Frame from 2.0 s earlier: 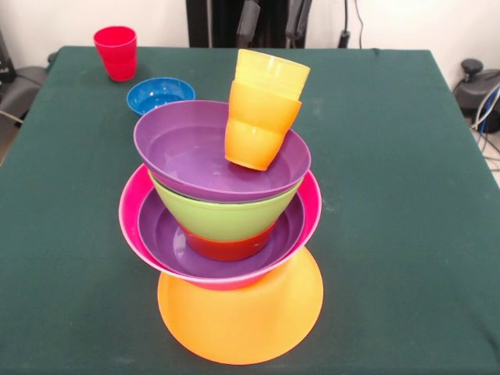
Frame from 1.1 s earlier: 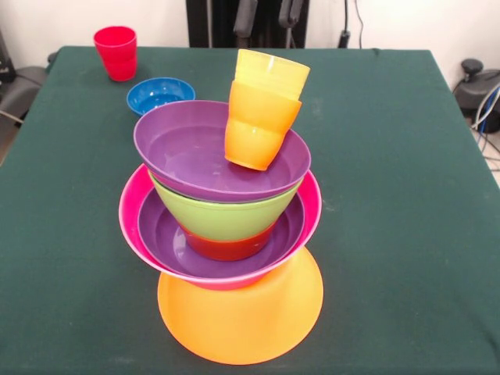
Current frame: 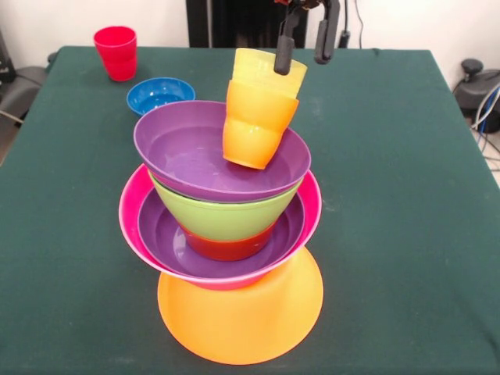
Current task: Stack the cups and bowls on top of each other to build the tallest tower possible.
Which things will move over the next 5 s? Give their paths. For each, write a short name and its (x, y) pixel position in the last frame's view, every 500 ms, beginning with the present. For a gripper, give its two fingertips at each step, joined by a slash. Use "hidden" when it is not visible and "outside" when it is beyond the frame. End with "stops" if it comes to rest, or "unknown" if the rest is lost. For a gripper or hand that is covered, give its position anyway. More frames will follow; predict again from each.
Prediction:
gripper: (317, 59)/(287, 67) (320, 44)/(289, 55) (339, 21)/(305, 34) (333, 32)/(302, 42) (311, 37)/(282, 46) (315, 63)/(287, 69) (314, 76)/(287, 81) outside/(260, 4) outside outside outside/(293, 0)

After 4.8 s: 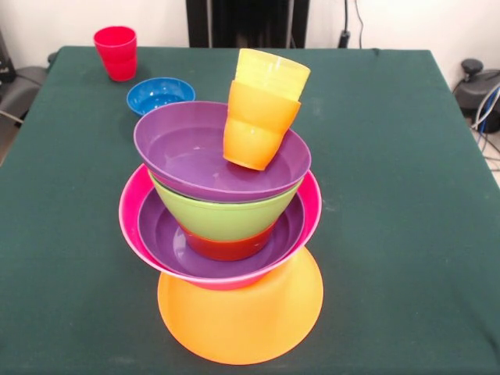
translucent yellow cup: (264, 95) (262, 95) (263, 95) (249, 91) (243, 91) (249, 93) (249, 92) (246, 91) (241, 91) (243, 91) (246, 92)
orange cup: (258, 126) (256, 125) (257, 125) (245, 122) (241, 121) (247, 123) (246, 123) (244, 123) (241, 122) (242, 122) (245, 123)
gripper: outside outside/(294, 16) (326, 31)/(294, 45) (318, 58)/(290, 69) (312, 67)/(284, 76) (319, 37)/(289, 51) outside/(287, 9) (308, 30)/(280, 45) (311, 43)/(284, 55) (308, 38)/(281, 51) (306, 27)/(279, 41)

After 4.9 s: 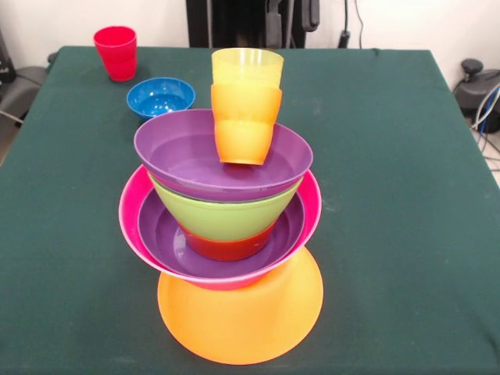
translucent yellow cup: (246, 92) (247, 92) (245, 93) (243, 93) (246, 94) (240, 93) (245, 94) (245, 94) (245, 96) (258, 100) (258, 99)
gripper: (306, 27)/(279, 41) (311, 28)/(285, 41) (312, 38)/(286, 50) (308, 48)/(282, 58) (309, 48)/(284, 58) (302, 31)/(276, 44) (291, 16)/(264, 32) (295, 28)/(270, 42) (289, 31)/(264, 46) (238, 16)/(215, 35) outside/(212, 21)

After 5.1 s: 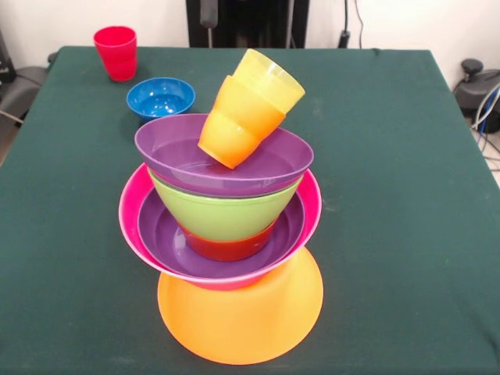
translucent yellow cup: (256, 98) (253, 98) (256, 98) (257, 99) (257, 99) (255, 98) (256, 98) (256, 98) (257, 99) (258, 101) (264, 109)
orange cup: (240, 123) (237, 122) (240, 123) (240, 123) (240, 123) (239, 122) (240, 123) (240, 123) (241, 124) (242, 127) (248, 137)
gripper: outside/(214, 14) outside (322, 0)/(290, 23) (324, 28)/(295, 47) (324, 48)/(298, 65) (316, 59)/(291, 74) (307, 53)/(283, 68) (304, 52)/(280, 68) (300, 72)/(278, 86) (295, 69)/(272, 85) (264, 61)/(264, 61)

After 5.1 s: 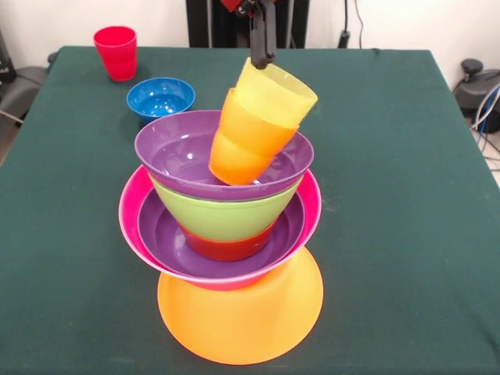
translucent yellow cup: (265, 110) (232, 93) (260, 103) (243, 95) (259, 101) (241, 94) (241, 96) (247, 97) (243, 96) (247, 97) (242, 96)
orange cup: (249, 138) (223, 122) (244, 126) (228, 121) (241, 125) (227, 121) (230, 123) (235, 125) (233, 124) (236, 125) (232, 124)
gripper: (262, 56)/(262, 56) (260, 48)/(260, 48) (274, 47)/(274, 47) (278, 38)/(258, 55) (282, 35)/(258, 56) (292, 36)/(267, 54) (298, 34)/(274, 51) (303, 38)/(279, 54) (297, 37)/(275, 51) (283, 38)/(263, 51) (284, 55)/(265, 67)

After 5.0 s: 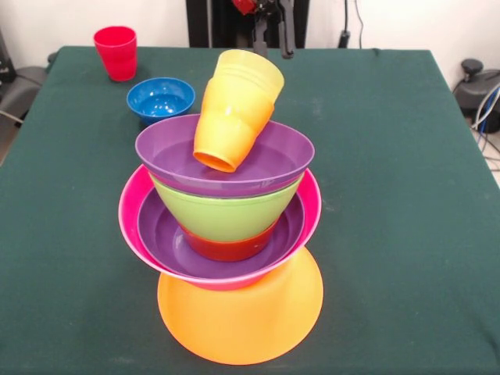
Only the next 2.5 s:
translucent yellow cup: (241, 96) (246, 97) (242, 97) (243, 102) (243, 118) (231, 107)
orange cup: (231, 123) (235, 125) (231, 124) (233, 132) (254, 157) (249, 162)
gripper: (284, 55)/(265, 67) (279, 58)/(260, 71) (265, 58)/(246, 73) (252, 69)/(242, 77) (250, 77)/(250, 77) (237, 63)/(237, 63)

